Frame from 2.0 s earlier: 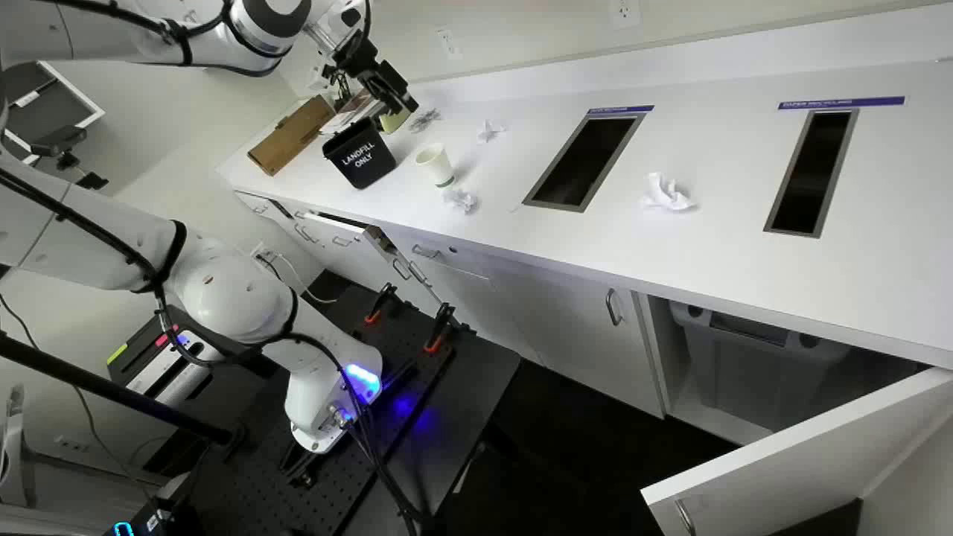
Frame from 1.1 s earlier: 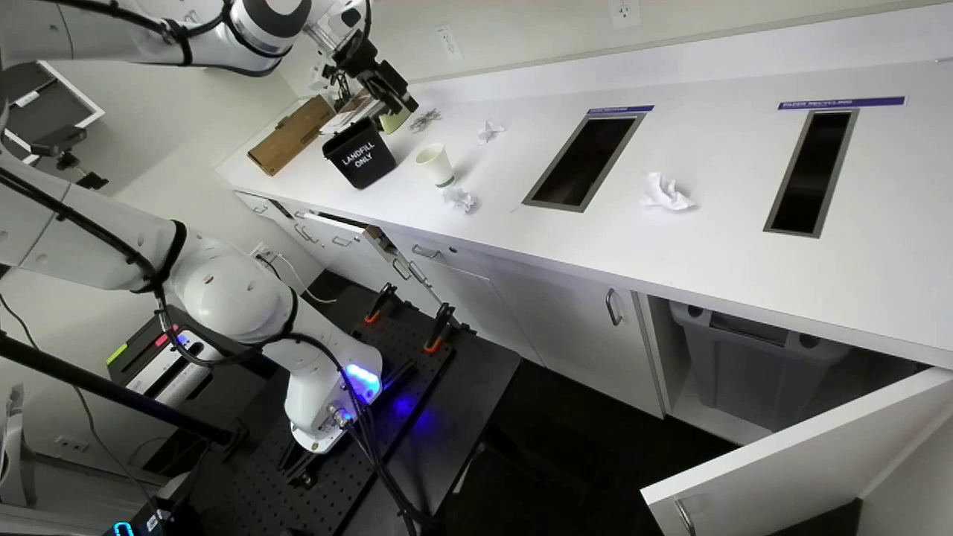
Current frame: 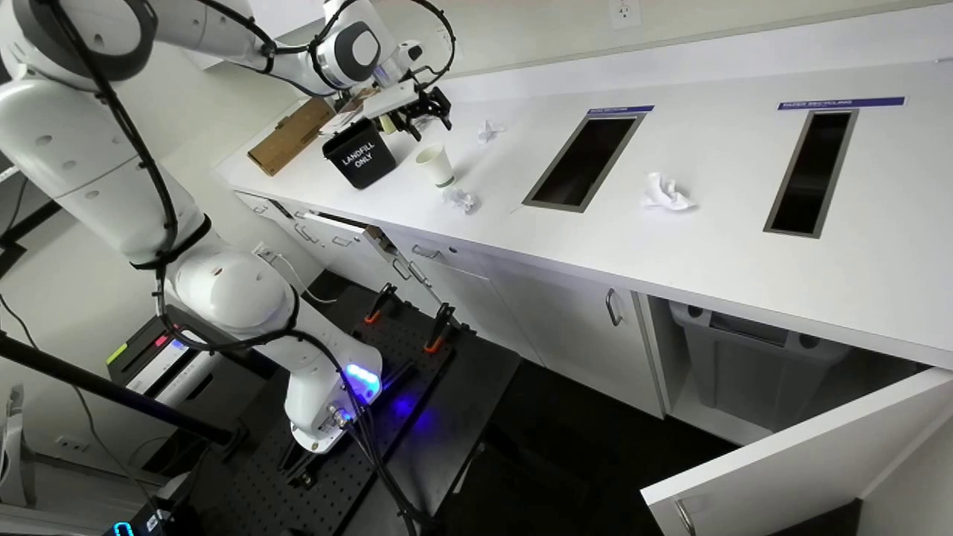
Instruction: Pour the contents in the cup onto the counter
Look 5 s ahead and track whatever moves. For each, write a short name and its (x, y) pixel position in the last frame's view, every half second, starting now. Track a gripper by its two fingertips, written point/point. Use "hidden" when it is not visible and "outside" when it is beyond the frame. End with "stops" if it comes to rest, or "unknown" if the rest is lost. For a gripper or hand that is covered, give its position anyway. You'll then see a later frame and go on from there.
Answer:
white paper cup: (435, 164) (435, 164) (435, 164) (435, 164) (436, 165) (436, 162) (434, 146) (435, 140) (438, 140) (440, 143) (445, 143)
gripper: (449, 127)/(422, 138) (451, 134)/(423, 145) (457, 140)/(429, 151) (461, 148)/(435, 158) (456, 156)/(446, 160) (447, 156)/(447, 157) (437, 136)/(436, 137) (440, 118)/(439, 119) (439, 127)/(439, 127) stops

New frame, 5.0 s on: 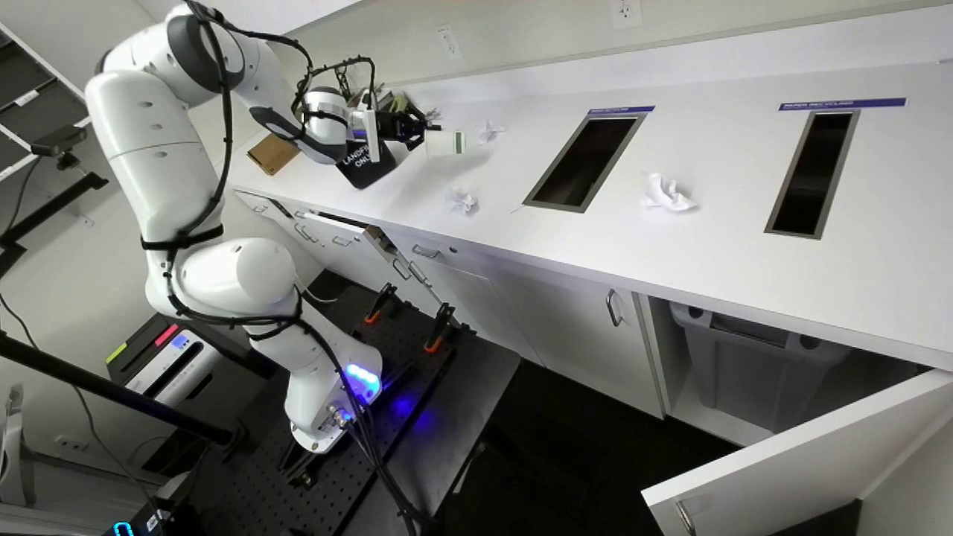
white paper cup: (445, 143) (449, 132) (451, 128) (454, 126) (454, 124) (449, 120) (445, 116) (439, 114) (429, 119) (416, 126) (410, 134)
gripper: (440, 130)/(440, 131) (443, 121)/(443, 122) (442, 119)/(442, 120) (446, 121)/(446, 122) (446, 119)/(447, 119) (446, 116)/(446, 117) (444, 114)/(444, 114) (429, 104)/(430, 104) (423, 106)/(423, 107) (415, 113)/(415, 114) (415, 124)/(414, 125)

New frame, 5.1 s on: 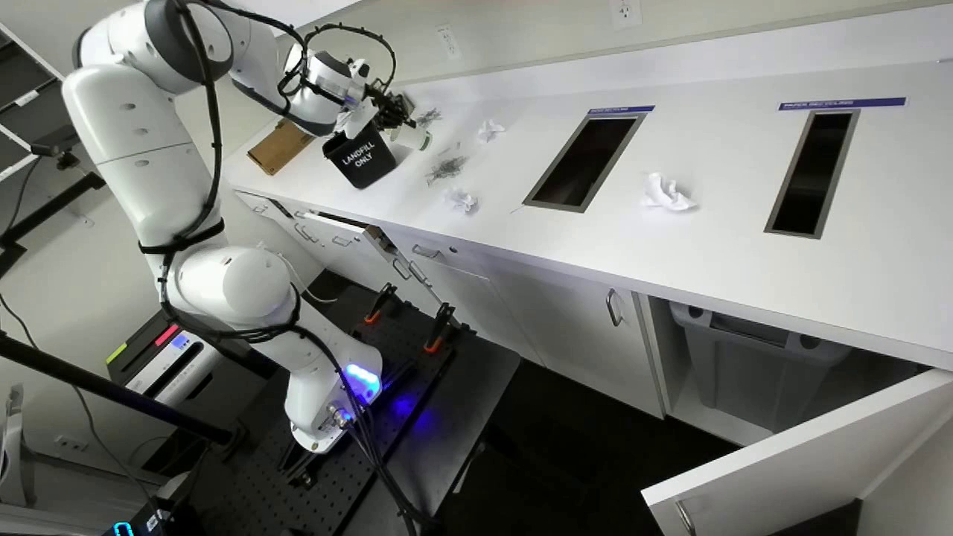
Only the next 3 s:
white paper cup: (410, 136) (400, 150) (395, 160) stops
gripper: (414, 126)/(414, 126) (408, 140)/(407, 140) (404, 151)/(404, 151) (409, 158)/(406, 160) (410, 150)/(394, 158) (401, 126)/(379, 141) (392, 113)/(370, 131)

